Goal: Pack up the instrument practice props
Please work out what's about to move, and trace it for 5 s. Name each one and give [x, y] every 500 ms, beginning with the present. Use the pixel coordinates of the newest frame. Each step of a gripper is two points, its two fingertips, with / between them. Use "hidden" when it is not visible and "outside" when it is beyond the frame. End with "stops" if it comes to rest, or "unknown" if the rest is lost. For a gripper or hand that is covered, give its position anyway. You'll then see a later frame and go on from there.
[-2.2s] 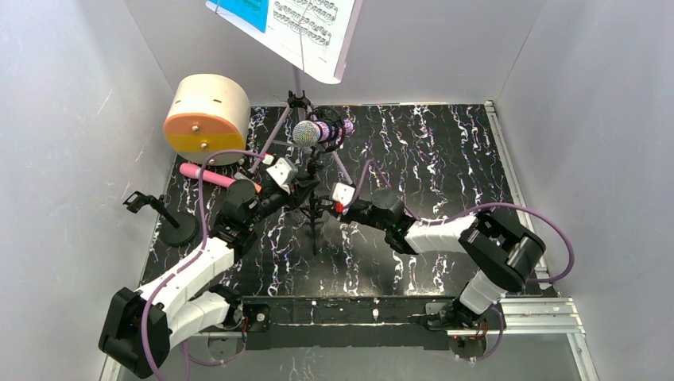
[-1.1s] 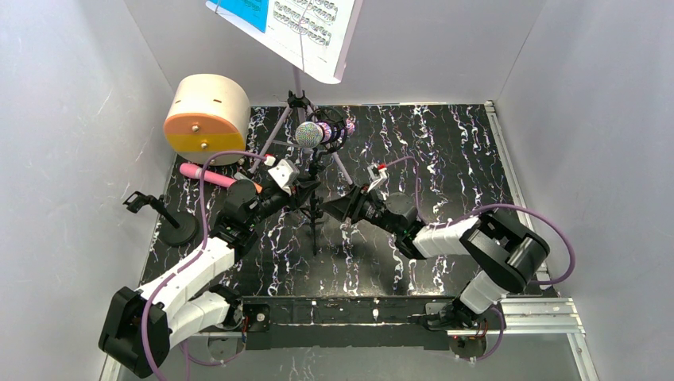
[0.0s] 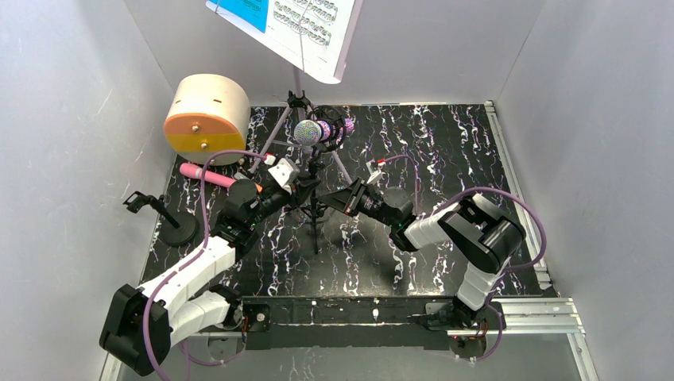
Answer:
robot's right gripper: [320, 198]/[321, 199] [318, 197]/[318, 197] [316, 195]/[318, 193] [313, 198]/[314, 195] [315, 198]/[315, 196] [312, 212]/[318, 193] [325, 199]/[337, 188] [318, 202]/[323, 202] [317, 198]/[319, 199] [316, 199]/[318, 197] [308, 199]/[312, 192]

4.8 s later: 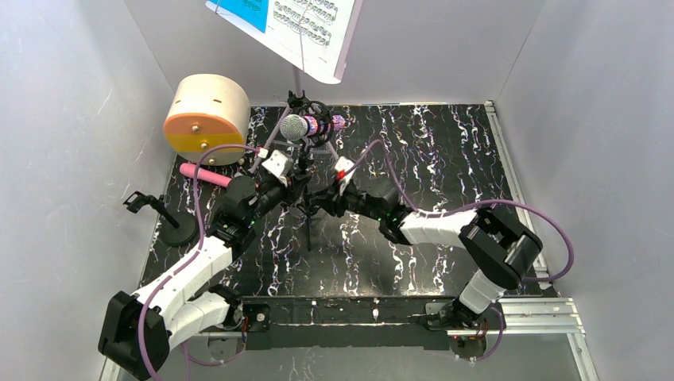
purple glitter microphone: [311, 126] [312, 129] [314, 132] [315, 134] [315, 134] [315, 134] [315, 134] [312, 132] [311, 132] [316, 136] [317, 138]
robot's right gripper: [311, 199]/[315, 194] [310, 198]/[311, 192] [311, 206]/[313, 193] [314, 211]/[329, 188] [324, 197]/[333, 190] [318, 197]/[321, 196] [317, 198]/[319, 196] [310, 201]/[312, 195] [313, 202]/[313, 198] [316, 206]/[321, 191] [312, 202]/[329, 178]

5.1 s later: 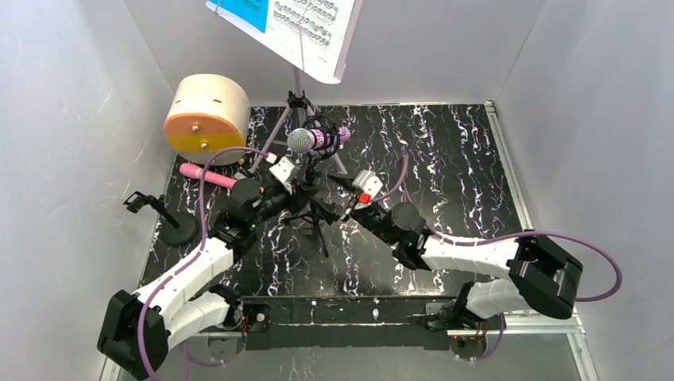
purple glitter microphone: [317, 139] [321, 141] [323, 142] [330, 145] [329, 148] [324, 154] [321, 164] [328, 168] [323, 168] [320, 166] [319, 163]
black tripod microphone stand with shock mount: [317, 184] [320, 186] [323, 187] [327, 189] [327, 191] [324, 194] [322, 200] [323, 202] [321, 202] stops
robot's left gripper: [319, 188]/[320, 189] [322, 190]/[323, 191] [326, 193]/[327, 194] [322, 202]/[329, 209] [308, 192]/[322, 205] [295, 183]/[311, 194] [297, 183]/[312, 195] [298, 183]/[313, 195] [293, 175]/[315, 192] [287, 166]/[312, 182] [294, 158]/[318, 173]
robot's right gripper: [310, 196]/[328, 175] [307, 182]/[324, 171] [312, 177]/[319, 172] [318, 180]/[325, 175] [317, 183]/[323, 177] [316, 183]/[323, 177] [309, 200]/[316, 195] [314, 201]/[321, 195] [311, 201]/[318, 195] [307, 200]/[315, 194] [305, 198]/[313, 192]

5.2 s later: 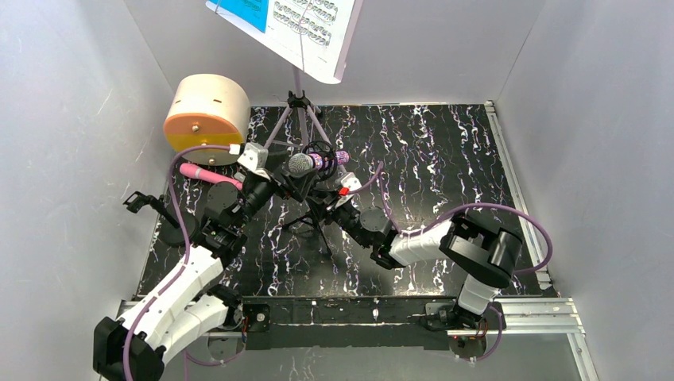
purple glitter microphone: [318, 162] [316, 164] [315, 165] [315, 167] [316, 167] [316, 166] [313, 166] [303, 161] [287, 168] [275, 182] [280, 194]
black tripod microphone stand with shock mount: [317, 198] [315, 198] [314, 198] [313, 198] [313, 198] [314, 197] [313, 196] [316, 191] [322, 184] stops
robot's left gripper: [292, 154]/[316, 168] [296, 158]/[308, 165] [295, 161]/[307, 168] [296, 161]/[308, 169] [298, 162]/[310, 170] [298, 163]/[309, 171] [294, 163]/[306, 169] [290, 161]/[302, 166] [270, 147]/[284, 153] [253, 161]/[268, 167] [269, 174]/[282, 177]
robot's right gripper: [305, 197]/[313, 191] [303, 199]/[311, 193] [305, 213]/[319, 201] [320, 206]/[337, 195] [324, 177]/[337, 171] [330, 173]/[331, 173] [329, 173]/[330, 173] [331, 171]/[332, 170] [341, 161]/[342, 161] [340, 161]/[343, 160] [333, 186]/[353, 173]

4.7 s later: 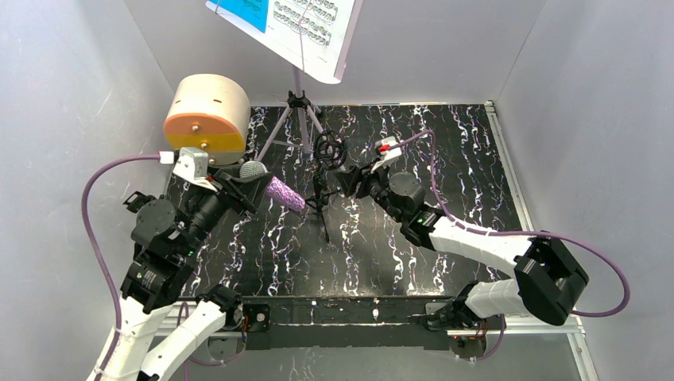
purple glitter microphone: [272, 186] [286, 200] [300, 205] [306, 205] [299, 202] [296, 186] [294, 181] [285, 184] [278, 186] [249, 187] [224, 191]
robot's left gripper: [258, 165]/[272, 171] [271, 179]/[283, 179] [281, 182]/[292, 180] [288, 182]/[298, 180] [284, 187]/[295, 183] [295, 200]/[303, 194] [300, 202]/[307, 196] [300, 201]/[303, 198] [293, 201]/[298, 197] [258, 195]/[262, 187] [230, 199]/[232, 190]
robot's right gripper: [334, 172]/[350, 167] [334, 194]/[352, 177] [324, 233]/[332, 207] [319, 239]/[323, 224] [314, 239]/[317, 229] [304, 226]/[311, 219] [301, 224]/[308, 218] [296, 225]/[303, 220] [307, 224]/[324, 211] [333, 215]/[356, 205] [364, 206]/[391, 199]

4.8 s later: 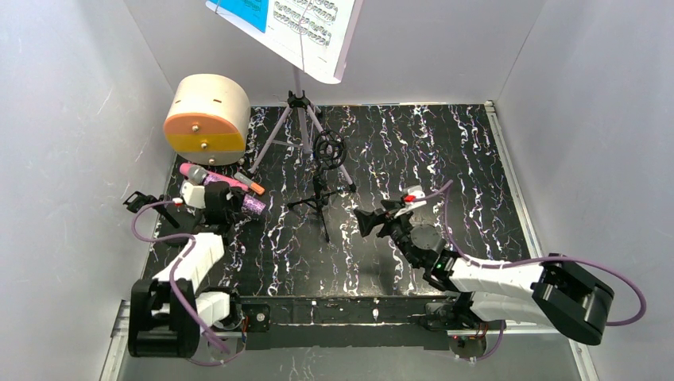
purple glitter microphone: [225, 192] [220, 190] [215, 188] [212, 186] stops
black tripod microphone stand with shock mount: [324, 181] [324, 181] [324, 181] [324, 181] [324, 181] [324, 181] [324, 181] [324, 181] [324, 181] [322, 182] [308, 184]
robot's left gripper: [235, 197]/[238, 188] [219, 197]/[221, 188] [215, 194]/[217, 185] [215, 190]/[218, 175] [213, 187]/[217, 166] [225, 191]/[235, 169] [267, 173]/[287, 167] [300, 176]/[318, 190] [313, 180]/[326, 196] [322, 187]/[326, 192] [311, 188]/[314, 191]
robot's right gripper: [355, 208]/[381, 200] [371, 203]/[398, 197] [373, 202]/[401, 197] [372, 203]/[400, 198] [370, 205]/[398, 199] [372, 204]/[401, 197] [377, 211]/[406, 200] stops

